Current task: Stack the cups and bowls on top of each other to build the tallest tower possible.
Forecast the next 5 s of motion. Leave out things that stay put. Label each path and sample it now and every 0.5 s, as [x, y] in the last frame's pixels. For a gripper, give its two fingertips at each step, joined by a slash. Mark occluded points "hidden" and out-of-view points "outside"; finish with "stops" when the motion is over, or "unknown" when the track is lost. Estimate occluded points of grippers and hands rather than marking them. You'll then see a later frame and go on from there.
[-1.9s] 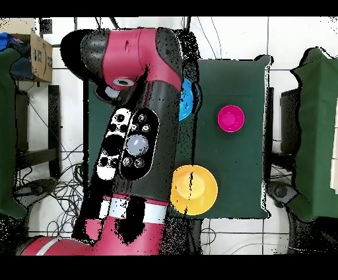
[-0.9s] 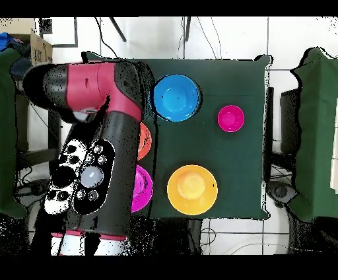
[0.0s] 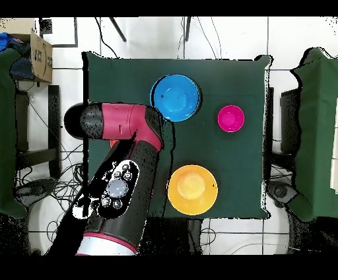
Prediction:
gripper: [135, 111]/[144, 118] [135, 113]/[144, 120] [132, 110]/[141, 118] [135, 107]/[143, 115] [139, 113]/[147, 121] [137, 124]/[144, 132] [132, 130]/[139, 138] [121, 131]/[127, 139] [107, 121]/[115, 129] [100, 113]/[109, 120] [104, 113]/[112, 120]

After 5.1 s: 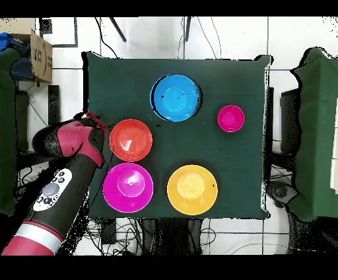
red-orange bowl: [131, 140] [131, 140] [131, 140] [131, 140] [131, 140] [131, 140] [132, 141] [132, 141] [132, 142] [129, 142] [124, 141]
gripper: [104, 114]/[112, 120] [107, 119]/[114, 125] [107, 120]/[114, 126] [108, 122]/[115, 128] [112, 127]/[119, 133] [113, 129]/[120, 135] [112, 132]/[119, 138] [114, 135]/[114, 135] [114, 135]/[114, 135] [112, 131]/[112, 131] [108, 124]/[108, 124]

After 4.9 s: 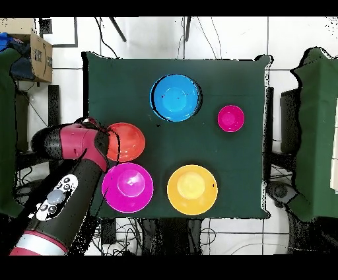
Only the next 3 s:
red-orange bowl: [125, 142] [123, 134] [119, 128] [112, 130] [103, 131] [99, 129] [110, 123]
gripper: [109, 125]/[109, 125] [106, 117]/[106, 117] [103, 108]/[103, 108] [97, 107]/[97, 107] [84, 108]/[84, 108] [77, 105]/[77, 105] [90, 96]/[90, 96]

